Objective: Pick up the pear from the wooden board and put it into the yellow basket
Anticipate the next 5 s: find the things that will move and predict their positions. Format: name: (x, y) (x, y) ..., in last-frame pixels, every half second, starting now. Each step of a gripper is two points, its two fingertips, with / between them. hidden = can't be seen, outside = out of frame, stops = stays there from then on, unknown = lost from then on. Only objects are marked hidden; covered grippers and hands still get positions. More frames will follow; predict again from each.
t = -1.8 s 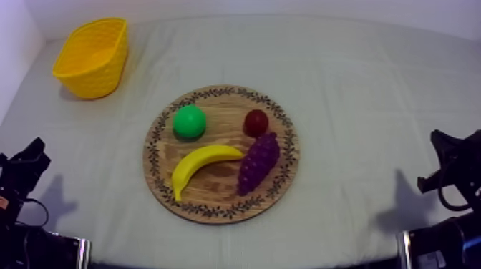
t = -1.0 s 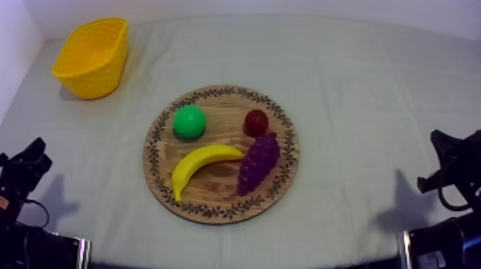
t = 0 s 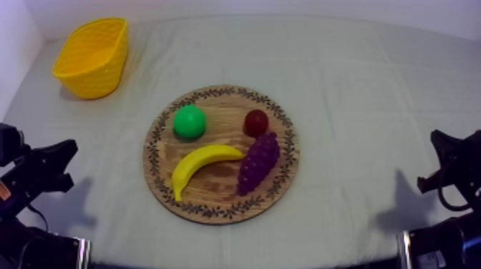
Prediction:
green pear: (189, 122) (189, 122) (189, 122) (189, 122) (189, 122) (189, 122) (189, 122) (189, 122) (189, 122) (188, 115) (182, 72)
robot's left gripper: (76, 147)/(77, 147) (80, 149)/(80, 149) (95, 128)/(96, 128) (132, 78)/(132, 78) (149, 76)/(154, 76) (142, 81)/(183, 83) (149, 89)/(197, 93) (161, 109)/(206, 115) (171, 122)/(208, 128) (173, 121)/(204, 126) (170, 78)/(204, 83)

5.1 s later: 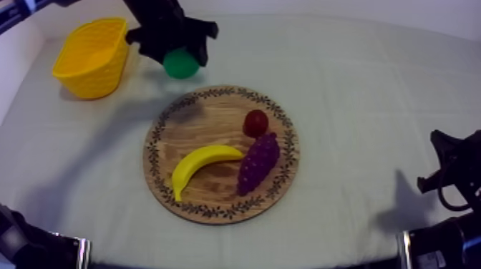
green pear: (181, 62) (149, 32) (101, 17) (77, 15) (74, 24) (84, 35) (93, 44) (99, 52) (100, 53) stops
robot's left gripper: (166, 68)/(200, 72) (135, 42)/(168, 43) (89, 28)/(119, 24) (59, 24)/(87, 19) (64, 33)/(90, 27) (74, 44)/(100, 40) (84, 52)/(108, 48) (82, 56)/(115, 49) (79, 57)/(113, 50) (70, 47)/(102, 40) (60, 40)/(86, 35)

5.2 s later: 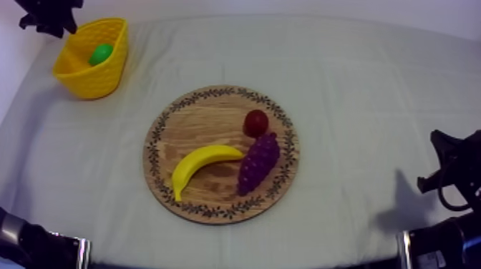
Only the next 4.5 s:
robot's left gripper: (60, 40)/(73, 37) (48, 41)/(52, 40) (45, 34)/(46, 34) (33, 34)/(33, 34) (13, 51)/(13, 51) (3, 82)/(3, 82) (11, 112)/(11, 112) (37, 140)/(37, 140) (40, 145)/(41, 145) (39, 144)/(40, 144)

